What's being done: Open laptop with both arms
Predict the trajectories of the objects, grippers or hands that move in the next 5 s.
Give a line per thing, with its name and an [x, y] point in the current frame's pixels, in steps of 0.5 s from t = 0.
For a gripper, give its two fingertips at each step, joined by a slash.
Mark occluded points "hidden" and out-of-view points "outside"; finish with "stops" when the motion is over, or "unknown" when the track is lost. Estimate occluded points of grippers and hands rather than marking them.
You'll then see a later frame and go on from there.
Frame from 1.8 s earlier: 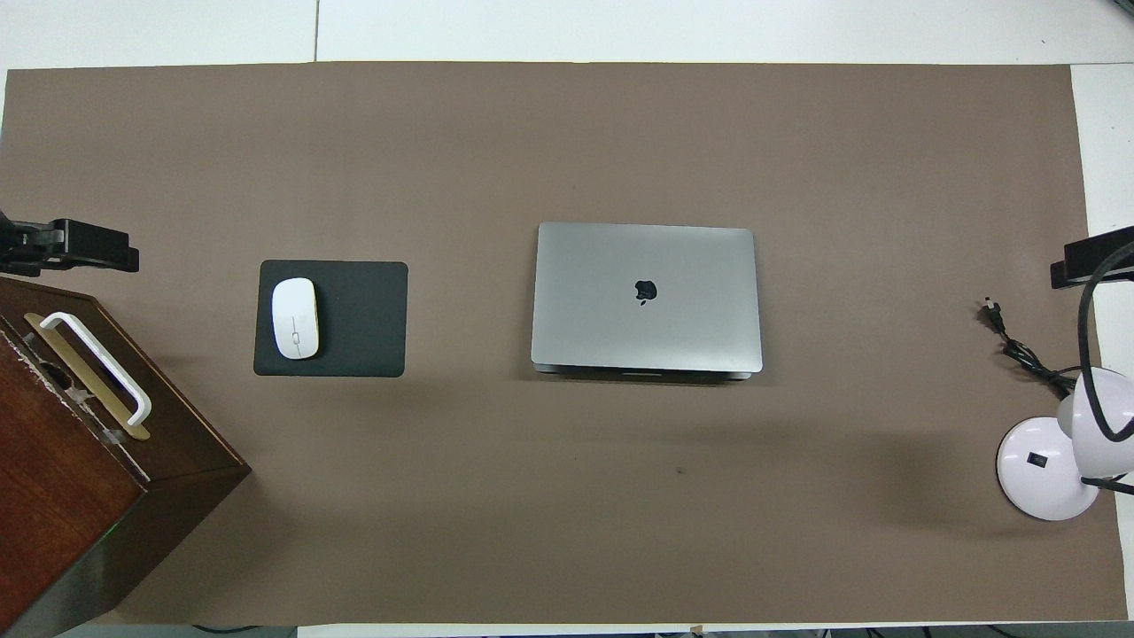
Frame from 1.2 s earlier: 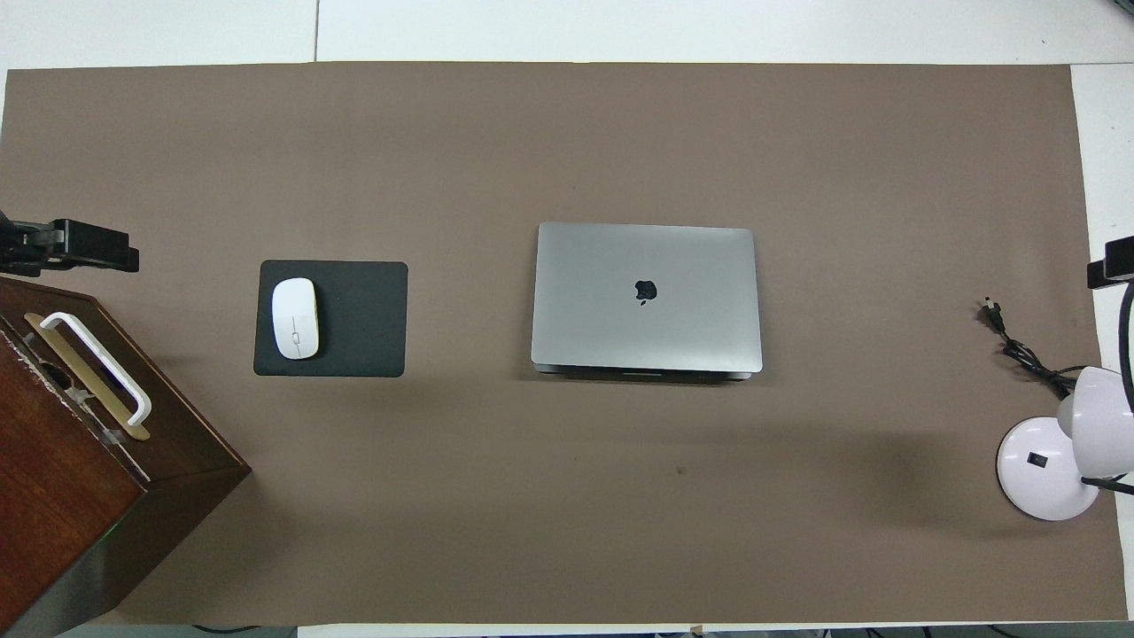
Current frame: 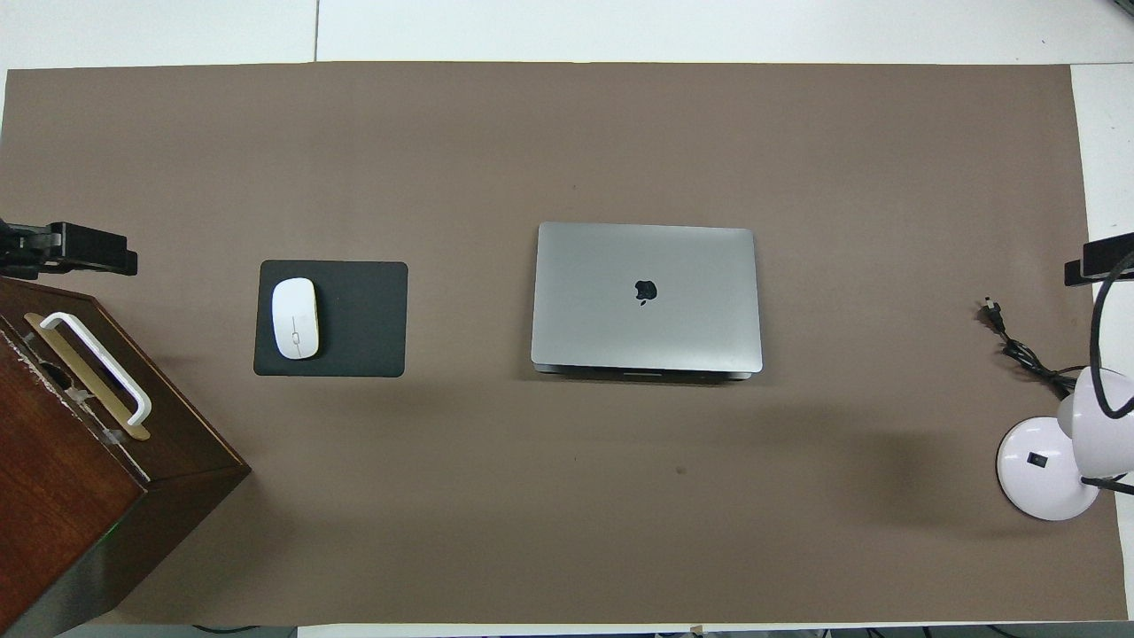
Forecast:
robot's left gripper: [124, 261]/[29, 267] [124, 262]/[40, 267] [88, 266]/[86, 267] [173, 246]/[172, 246] [314, 267]/[313, 267] [380, 307]/[379, 307] [428, 335]/[427, 335] [473, 348]/[472, 347] [509, 374]/[508, 374] [531, 373]/[531, 372] [537, 364]/[537, 364]
robot's right gripper: outside/[1075, 273] [1083, 295]/[1006, 269] [989, 302]/[925, 256] [934, 312]/[885, 259] [879, 314]/[844, 254] [812, 327]/[785, 269] [743, 361]/[727, 304] [703, 388]/[691, 332] [696, 396]/[683, 340] [694, 395]/[681, 340] [691, 384]/[678, 329]

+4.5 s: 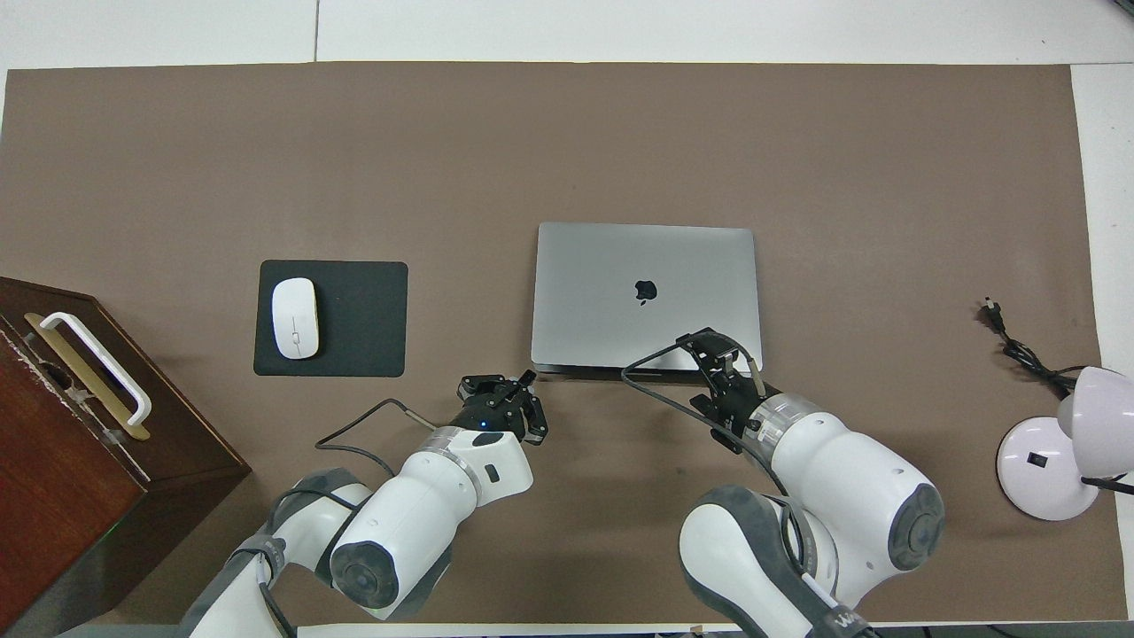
robot's right gripper: [695, 395]/[682, 340] [691, 384]/[678, 329] [690, 381]/[677, 326] [690, 371]/[678, 315] [689, 371]/[677, 315] [687, 372]/[677, 315] [685, 373]/[674, 318] [668, 374]/[656, 318] [675, 333]/[667, 275] [674, 295]/[668, 235] [692, 223]/[684, 161]

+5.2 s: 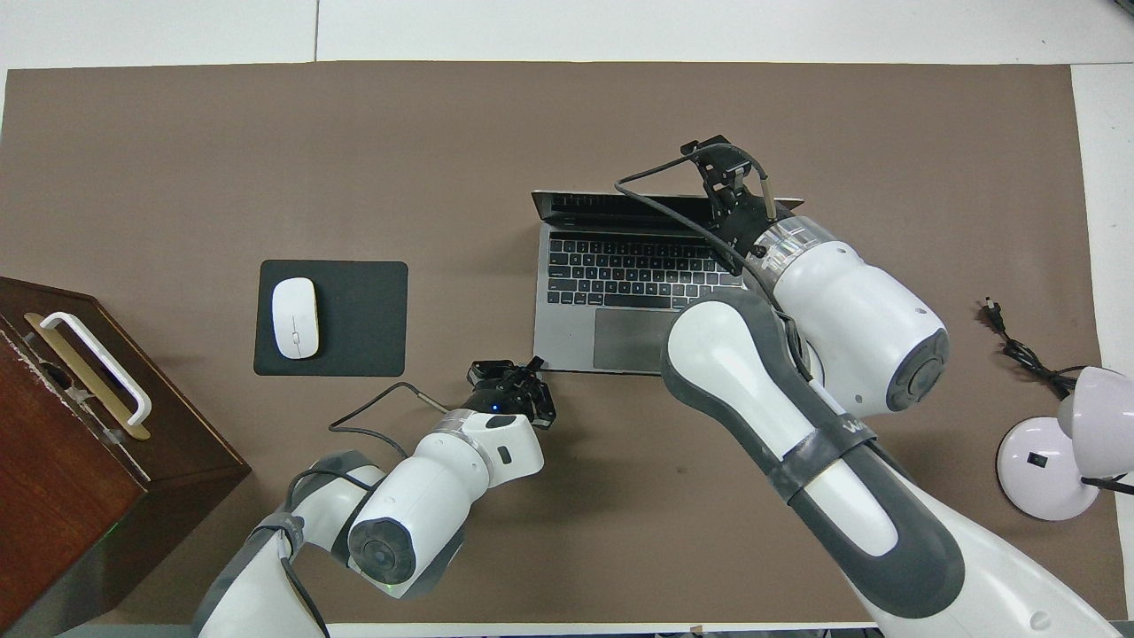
robot's left gripper: [538, 359]/[538, 359] [538, 359]/[538, 359] [538, 359]/[538, 359] [538, 359]/[538, 359] [535, 354]/[535, 354] [529, 351]/[529, 351] [511, 352]/[510, 351] [473, 356]/[473, 356] [390, 347]/[390, 347] [308, 344]/[293, 340] [232, 334]/[163, 325]
robot's right gripper: [696, 208]/[688, 146] [701, 187]/[694, 124] [648, 218]/[642, 154] [661, 167]/[665, 89] [744, 62]/outside [810, 52]/outside [855, 176]/[779, 153] [1009, 309]/[912, 293] [1107, 322]/[1005, 311] outside/[1033, 258] [1114, 282]/[1016, 279]

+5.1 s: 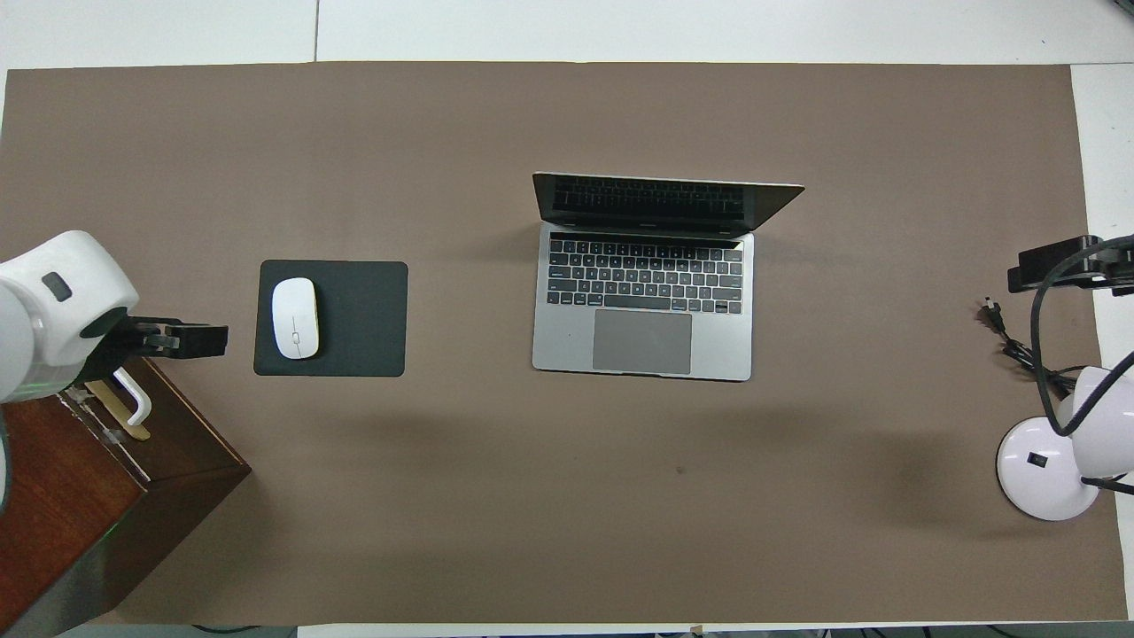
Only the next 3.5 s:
robot's left gripper: [216, 332]/[133, 325] [150, 301]/[59, 303] [105, 272]/[5, 274] [115, 288]/[16, 292] stops
robot's right gripper: [1115, 282]/[1017, 279] [1132, 270]/[1033, 266] outside/[1036, 260] outside/[1041, 257] outside/[1036, 252] outside/[1036, 253] [1129, 268]/[1028, 264] [1120, 276]/[1021, 272]

